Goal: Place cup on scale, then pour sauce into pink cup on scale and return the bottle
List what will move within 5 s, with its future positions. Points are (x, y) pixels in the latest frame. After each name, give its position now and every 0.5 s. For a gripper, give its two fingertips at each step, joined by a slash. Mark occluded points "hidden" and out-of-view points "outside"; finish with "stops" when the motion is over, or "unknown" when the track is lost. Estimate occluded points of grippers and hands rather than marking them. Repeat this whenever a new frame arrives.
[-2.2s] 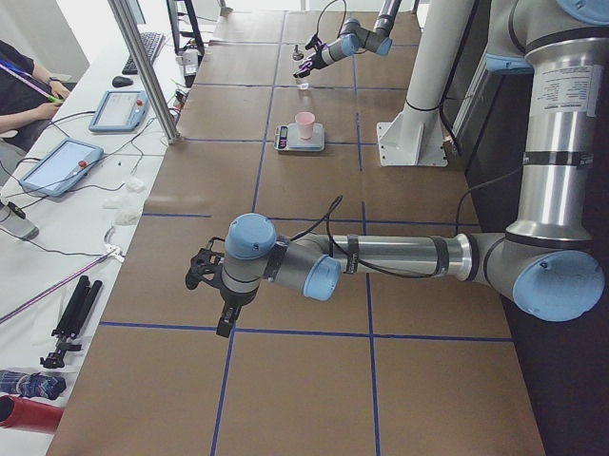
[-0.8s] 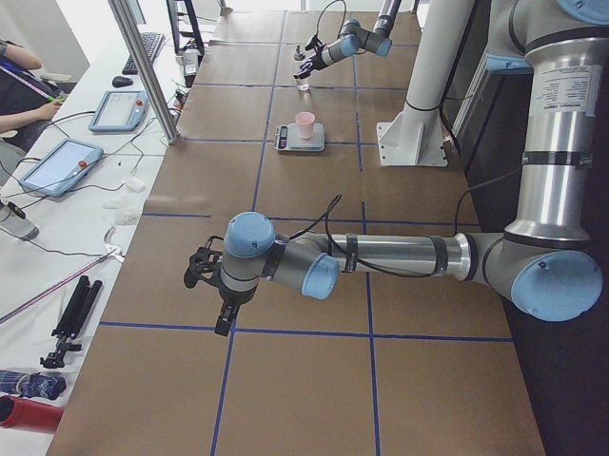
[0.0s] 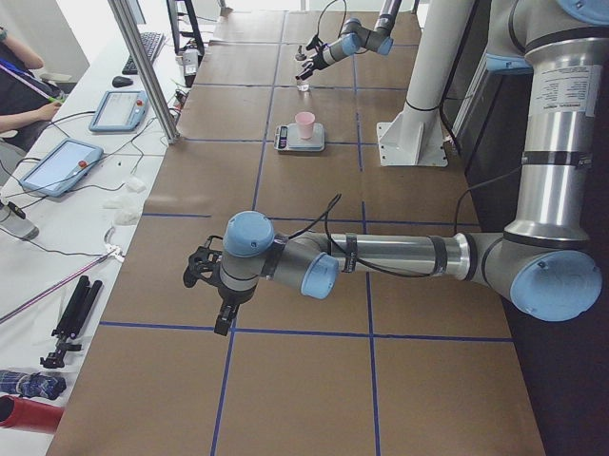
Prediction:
robot's left gripper: (224, 328)/(238, 296) (225, 329)/(239, 296) (225, 329)/(239, 297) (226, 330)/(240, 297) (225, 326)/(239, 294) (225, 324)/(239, 292) (227, 327)/(241, 295) (239, 338)/(250, 305) (247, 347)/(255, 313) stops
robot's right gripper: (297, 78)/(303, 67) (307, 76)/(312, 64) (323, 60)/(327, 45) (320, 46)/(324, 30) (306, 26)/(308, 9) (292, 7)/outside outside outside (294, 6)/outside (296, 9)/(294, 0) (297, 12)/(296, 4)

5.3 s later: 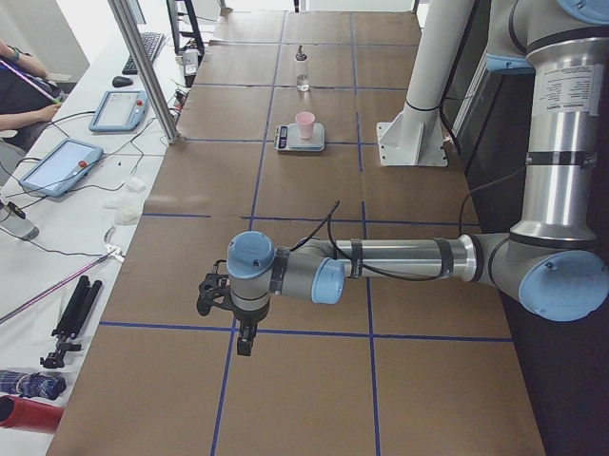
robot's left gripper: (247, 348)/(255, 314) (249, 348)/(257, 314) (251, 350)/(258, 315) (251, 350)/(259, 315) (257, 352)/(261, 317) (259, 353)/(261, 317) (259, 353)/(261, 318) (257, 356)/(265, 321) stops

